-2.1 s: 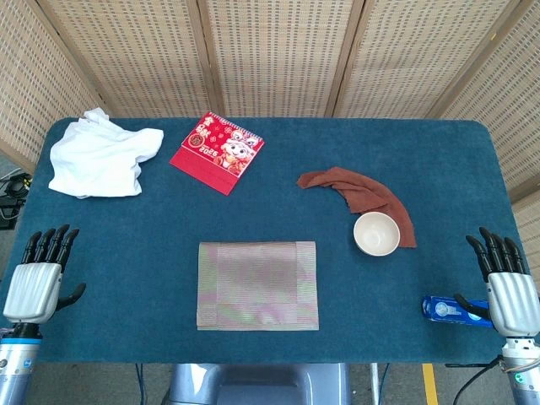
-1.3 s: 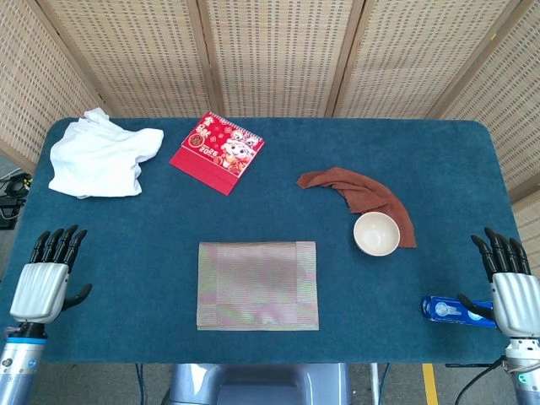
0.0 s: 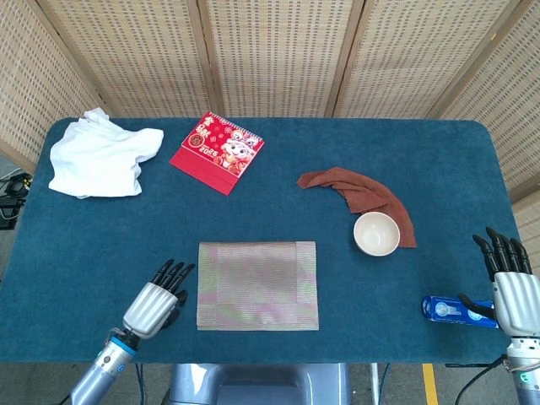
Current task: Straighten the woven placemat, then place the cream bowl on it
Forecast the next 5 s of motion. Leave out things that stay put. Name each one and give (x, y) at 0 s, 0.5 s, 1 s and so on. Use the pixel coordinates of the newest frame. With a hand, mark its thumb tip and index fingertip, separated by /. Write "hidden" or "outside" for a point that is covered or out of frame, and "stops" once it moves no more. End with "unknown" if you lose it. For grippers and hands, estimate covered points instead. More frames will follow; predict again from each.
woven placemat: (257, 286) (257, 286) (257, 286) (258, 286) (258, 285) (258, 285) (257, 284) (257, 280) (257, 278) (256, 276) (256, 271)
left robot hand: (178, 311)/(183, 304) (190, 321)/(197, 310) (196, 323)/(202, 315) (199, 323)/(203, 317) (201, 320)/(203, 316) (200, 315)/(202, 312) (197, 300)/(199, 296) (200, 247)/(202, 243) (207, 214)/(210, 208) (212, 187)/(214, 180) (209, 181)/(212, 173)
right robot hand: (460, 295)/(473, 235) (462, 294)/(478, 234) (463, 293)/(480, 233) (463, 293)/(481, 233) (462, 293)/(481, 233) (462, 293)/(480, 233) (464, 292)/(483, 232) (473, 287)/(494, 228) (475, 284)/(497, 226) stops

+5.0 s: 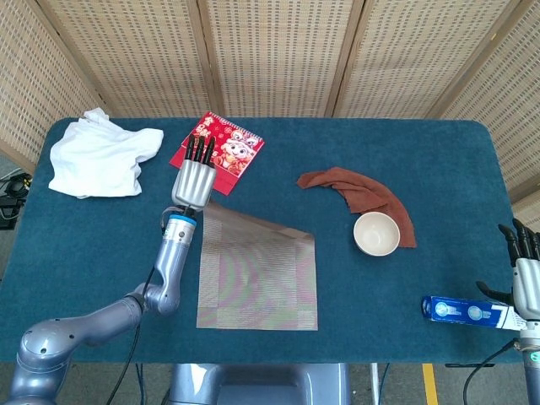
woven placemat: (256, 271) (258, 246) stops
left robot hand: (209, 181)/(212, 173) (208, 175)/(212, 156) (191, 183)/(197, 151) (141, 224)/(145, 174) (92, 264)/(88, 212) (73, 276)/(64, 223) (66, 276)/(53, 223) (61, 275)/(47, 221) (60, 273)/(45, 220) (59, 272)/(45, 219) (55, 271)/(39, 218)
right robot hand: (478, 283)/(499, 224) (478, 283)/(499, 224) (475, 283)/(495, 226) (469, 286)/(486, 228) (457, 291)/(467, 235) (431, 316)/(424, 269) (398, 335)/(383, 296) (362, 346)/(345, 314) (344, 345)/(327, 315) (332, 343)/(316, 314) (325, 337)/(309, 309)

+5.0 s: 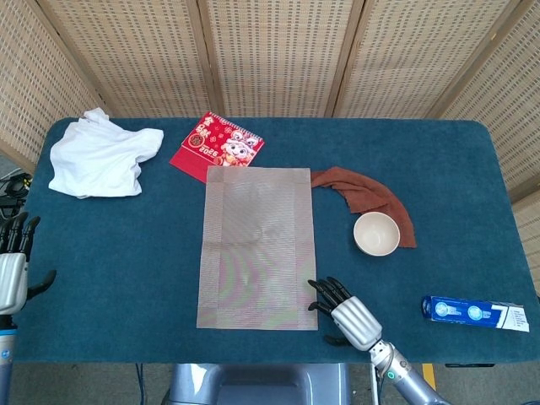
woven placemat: (258, 249) (258, 249) (258, 249) (258, 249) (258, 249) (258, 248) (261, 251) (266, 256) (271, 259) (276, 258) (282, 252)
right robot hand: (325, 337)/(309, 309) (321, 333)/(305, 304) (319, 329)/(305, 299) (320, 332)/(307, 300) (313, 334)/(300, 298) (309, 328)/(297, 298) (311, 323)/(304, 306) (319, 320)/(316, 309) (332, 316)/(330, 304) (348, 301)/(344, 288) (363, 280)/(359, 265)

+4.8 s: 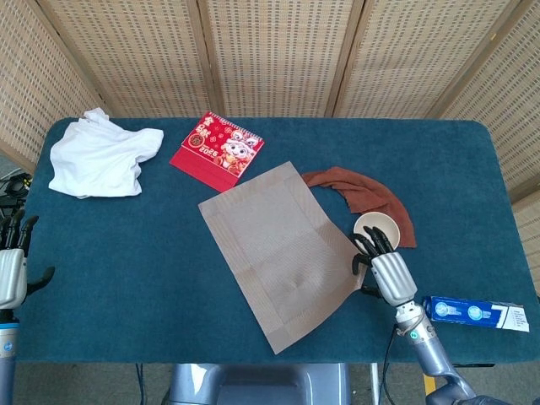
woven placemat: (279, 255) (287, 248) (294, 242) (303, 237) (309, 235) stops
left robot hand: (53, 267)/(37, 217) (54, 267)/(38, 217) (55, 267)/(39, 217) (54, 267)/(39, 217) (54, 267)/(40, 217) (56, 268)/(42, 217) (60, 269)/(48, 219) (80, 267)/(73, 217) (122, 258)/(128, 211) (162, 244)/(177, 205) (188, 241)/(204, 207)
right robot hand: (359, 288)/(355, 273) (368, 267)/(364, 253) (375, 248)/(370, 233) (384, 231)/(378, 215) (390, 222)/(384, 198) (402, 220)/(405, 174) (435, 247)/(448, 192) (461, 267)/(483, 211) (469, 273)/(494, 217) (471, 272)/(497, 216) (474, 270)/(503, 214)

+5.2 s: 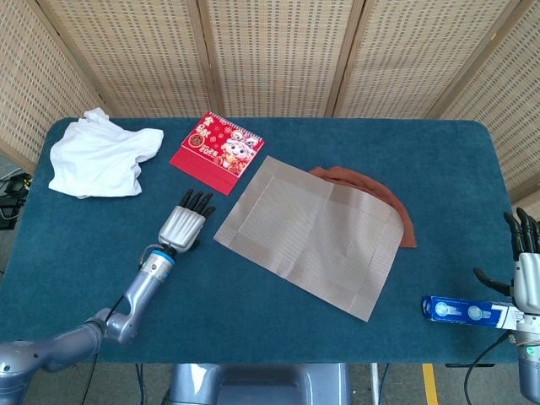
woven placemat: (311, 235) (311, 235) (311, 235) (311, 236) (306, 239) (294, 248) (279, 259) (269, 267) (267, 271) (267, 274) (269, 276)
left robot hand: (198, 242)/(214, 208) (213, 237)/(229, 213) (221, 235)/(233, 220) (222, 234)/(229, 227) (216, 237)/(221, 231) (202, 247)/(206, 242) (187, 264)/(191, 259) (177, 283)/(181, 278) (179, 302)/(181, 297) (182, 312)/(185, 308) (185, 318)/(188, 314)
right robot hand: (475, 269)/(505, 213) (476, 268)/(508, 212) (476, 268)/(508, 212) (475, 268)/(507, 213) (472, 269)/(504, 213) (468, 271)/(498, 215) (463, 274)/(492, 218) stops

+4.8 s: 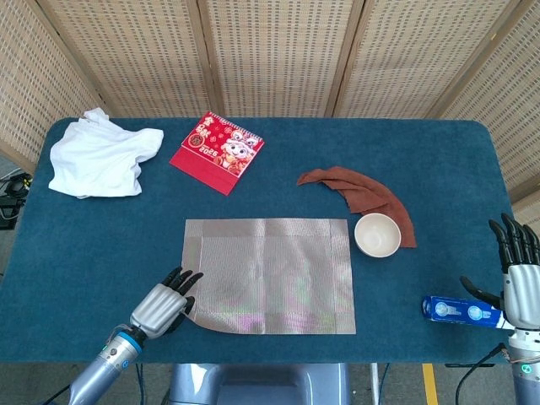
cream bowl: (377, 235) (377, 235) (377, 235) (377, 235) (377, 235) (377, 235) (377, 235) (377, 231) (371, 230) (339, 238) (299, 248)
left robot hand: (184, 316)/(187, 312) (185, 321)/(190, 314) (177, 323)/(203, 281) (133, 307)/(146, 258) (96, 293)/(98, 239) (91, 289)/(90, 234) (92, 287)/(90, 232) (93, 286)/(91, 231) (93, 285)/(91, 230) (93, 286)/(91, 231) (89, 286)/(86, 231)
right robot hand: (462, 278)/(489, 221) (461, 278)/(490, 221) (461, 278)/(489, 222) (453, 282)/(475, 225) (426, 279)/(429, 235) (387, 267)/(382, 230) (379, 265)/(376, 235) (379, 258)/(377, 243) (374, 256)/(372, 248) (343, 264)/(342, 257) (305, 273)/(304, 266)

